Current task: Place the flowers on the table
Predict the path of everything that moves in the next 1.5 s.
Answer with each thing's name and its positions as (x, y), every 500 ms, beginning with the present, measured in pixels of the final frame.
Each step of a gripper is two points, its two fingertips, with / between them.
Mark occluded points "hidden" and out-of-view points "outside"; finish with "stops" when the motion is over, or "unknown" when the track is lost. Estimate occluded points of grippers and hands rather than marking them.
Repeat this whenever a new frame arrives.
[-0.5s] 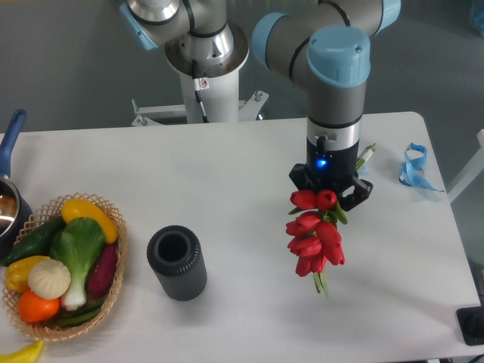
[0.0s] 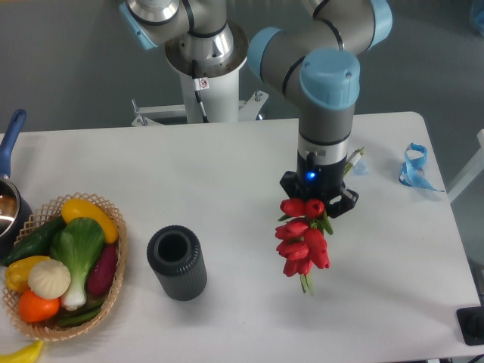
red tulip bouquet: (312, 226) (305, 239) (299, 252) (273, 272)
black robot gripper: (313, 211)/(324, 214) (303, 226)/(314, 227) (293, 241)/(304, 241) (278, 243)/(319, 241)

